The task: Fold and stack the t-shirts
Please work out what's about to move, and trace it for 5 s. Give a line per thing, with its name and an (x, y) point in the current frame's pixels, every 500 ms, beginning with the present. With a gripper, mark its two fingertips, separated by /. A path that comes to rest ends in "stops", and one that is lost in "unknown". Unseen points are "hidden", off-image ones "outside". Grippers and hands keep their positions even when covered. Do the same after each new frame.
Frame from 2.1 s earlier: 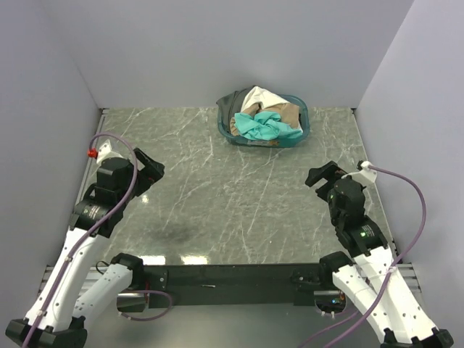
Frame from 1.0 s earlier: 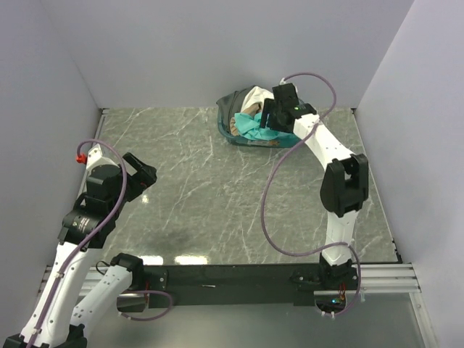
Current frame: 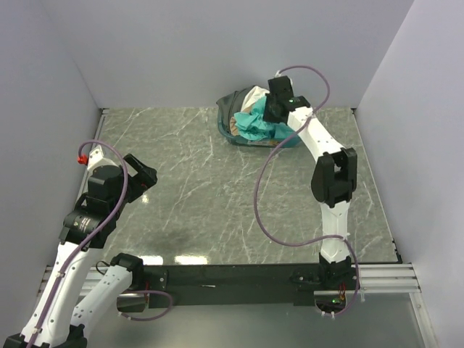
teal t-shirt: (265, 124) (278, 79) (248, 134) (241, 211) (241, 211) (241, 211) (241, 209) (241, 202) (241, 202) (239, 198) (242, 179)
robot's left gripper: (133, 185)/(155, 170) (133, 185)/(155, 170) (133, 185)/(154, 170) (149, 198)/(170, 184) (190, 235)/(213, 230) (207, 275)/(229, 279) (220, 279)/(220, 279) (201, 247)/(201, 247) (198, 249)/(198, 249) (194, 240)/(194, 240) (182, 174)/(182, 174)
robot's right gripper: (267, 119)/(267, 119) (300, 37)/(300, 37) (258, 109)/(258, 109) (287, 173)/(307, 178) (272, 197)/(290, 200) (272, 198)/(289, 200) (273, 202)/(290, 203) (249, 231)/(264, 227) (244, 238)/(256, 234) (254, 227)/(254, 227) (292, 166)/(292, 166)

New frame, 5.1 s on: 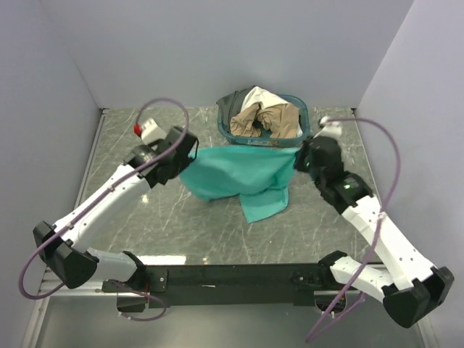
teal t-shirt: (243, 176) (248, 141) (241, 149) (235, 161) (218, 124) (229, 168) (235, 185) (240, 192) (245, 197) stops
robot's left gripper: (182, 161)/(182, 161) (144, 103)/(144, 103) (100, 81)/(100, 81) (146, 56)/(146, 56) (103, 105)/(103, 105) (203, 232)/(203, 232) (235, 262)/(237, 262) (249, 264)/(270, 277) (215, 201)/(241, 200) (180, 181)/(200, 170) (178, 213)/(200, 203)
robot's right gripper: (297, 154)/(297, 154) (355, 103)/(355, 103) (391, 110)/(391, 110) (327, 63)/(327, 63) (326, 102)/(326, 102) (296, 201)/(296, 201) (315, 207)/(315, 207) (327, 192)/(344, 204) (301, 185)/(320, 196) (292, 204)/(310, 213) (299, 185)/(316, 193)

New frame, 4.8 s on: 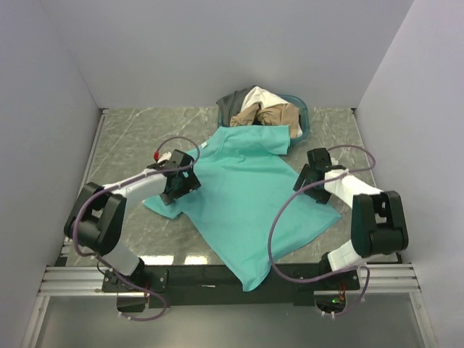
teal t-shirt: (245, 197) (248, 201) (245, 200) (245, 199) (245, 195) (240, 184) stops
robot's left gripper: (175, 201)/(196, 190) (192, 239)/(217, 232) (199, 207)/(224, 200) (195, 178)/(219, 171) (182, 194)/(204, 188) (175, 189)/(196, 179) (168, 188)/(191, 176) (160, 248)/(182, 232) (172, 241)/(172, 241) (155, 224)/(155, 224) (153, 213)/(153, 213)
robot's right gripper: (299, 192)/(316, 201) (293, 160)/(309, 165) (295, 163)/(313, 170) (287, 213)/(305, 220) (292, 191)/(310, 198) (287, 167)/(303, 170) (302, 165)/(320, 173) (317, 176)/(337, 192) (312, 186)/(330, 202) (290, 219)/(308, 234) (272, 246)/(296, 246)

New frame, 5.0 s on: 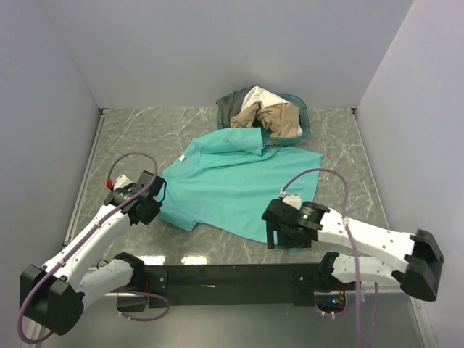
teal t-shirt: (241, 187) (241, 186) (241, 186) (240, 182) (231, 166) (218, 157) (214, 179) (219, 215) (230, 207) (231, 210) (232, 214)
robot's left gripper: (153, 213)/(153, 213) (154, 209)/(154, 209) (154, 208)/(154, 208) (148, 205)/(148, 205) (141, 146)/(141, 146) (83, 86)/(83, 86) (23, 93)/(23, 93) (140, 113)/(140, 113) (168, 139)/(168, 139) (166, 155)/(166, 155) (169, 182)/(169, 182)
robot's right gripper: (272, 246)/(296, 246) (278, 254)/(296, 253) (283, 252)/(293, 251) (291, 248)/(291, 248) (305, 177)/(305, 177) (367, 123)/(367, 123) (369, 132)/(369, 132) (298, 151)/(298, 151) (294, 160)/(294, 160) (299, 156)/(299, 156) (304, 154)/(304, 154)

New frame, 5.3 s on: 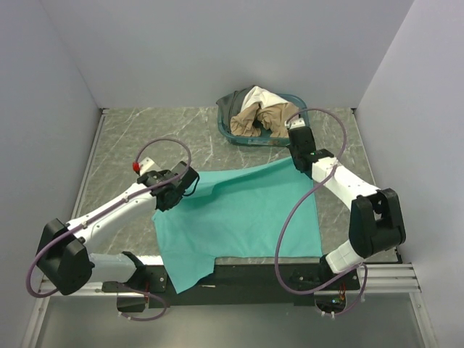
teal t-shirt: (233, 216) (233, 220) (233, 220) (233, 220) (231, 210) (228, 201) (225, 198) stops
robot's left gripper: (171, 197)/(171, 197) (171, 223)/(181, 215) (165, 203)/(186, 185) (169, 188)/(188, 173) (164, 178)/(181, 164) (163, 158)/(179, 145) (164, 177)/(184, 162) (175, 241)/(199, 227) (170, 250)/(183, 239) (177, 247)/(178, 246) (175, 242)/(175, 242)
robot's right gripper: (306, 160)/(306, 160) (303, 186)/(325, 182) (295, 165)/(320, 170) (283, 177)/(301, 185) (284, 175)/(302, 181) (282, 166)/(300, 171) (292, 164)/(311, 172) (298, 181)/(317, 190) (297, 182)/(317, 190) (302, 184)/(322, 194) (297, 206)/(316, 217)

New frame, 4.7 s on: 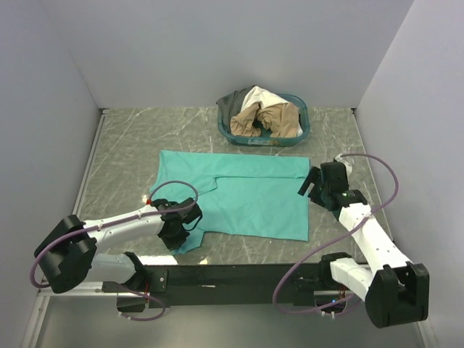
teal t-shirt: (226, 197) (227, 196) (228, 196) (228, 195) (231, 190) (232, 182) stops
robot's left gripper: (178, 246)/(178, 246) (175, 237)/(175, 237) (176, 233)/(176, 233) (176, 230)/(176, 230) (178, 211)/(178, 211) (177, 188)/(177, 188) (177, 176)/(177, 176) (169, 172)/(181, 163) (177, 187)/(198, 174) (185, 193)/(205, 182) (176, 162)/(195, 150)
robot's right gripper: (302, 191)/(322, 201) (294, 214)/(311, 227) (290, 229)/(306, 243) (296, 232)/(299, 235) (298, 221)/(298, 221) (296, 194)/(296, 194) (293, 179)/(293, 179) (292, 168)/(298, 171) (281, 171)/(300, 180) (270, 183)/(288, 190) (276, 187)/(294, 194)

